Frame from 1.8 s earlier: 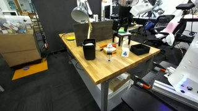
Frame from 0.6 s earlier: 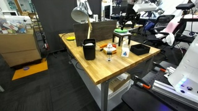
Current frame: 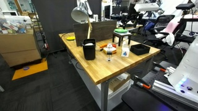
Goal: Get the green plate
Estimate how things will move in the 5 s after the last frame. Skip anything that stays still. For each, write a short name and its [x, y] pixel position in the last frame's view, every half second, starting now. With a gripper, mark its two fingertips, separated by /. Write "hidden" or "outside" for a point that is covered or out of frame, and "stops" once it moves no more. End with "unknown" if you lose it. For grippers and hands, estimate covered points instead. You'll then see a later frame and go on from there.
gripper: [134, 27]/[124, 29] [138, 19]/[129, 21] [139, 18]/[130, 19] [139, 18]/[130, 19] [140, 15]/[131, 16] [139, 16]/[131, 17] [138, 16]/[130, 17] [136, 18]/[128, 20] [130, 24]/[123, 25] [128, 26]/[121, 28] [128, 26]/[121, 28]

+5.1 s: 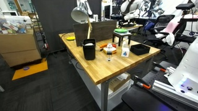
green plate: [121, 31] [121, 31] [122, 31] [125, 31] stops
gripper: [128, 26]/[121, 28] [127, 30]/[121, 32] [124, 31]/[121, 32] [122, 32]/[122, 32] [122, 32]/[122, 32] [122, 32]/[122, 32] [122, 32]/[122, 32] [122, 33]/[122, 33] stops

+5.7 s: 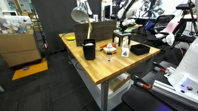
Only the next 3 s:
gripper: [123, 34]/[123, 34] [123, 34]/[123, 34] [123, 33]/[123, 34] [122, 30]/[122, 30] [123, 28]/[122, 28] [125, 28]/[121, 29] [126, 27]/[120, 29]

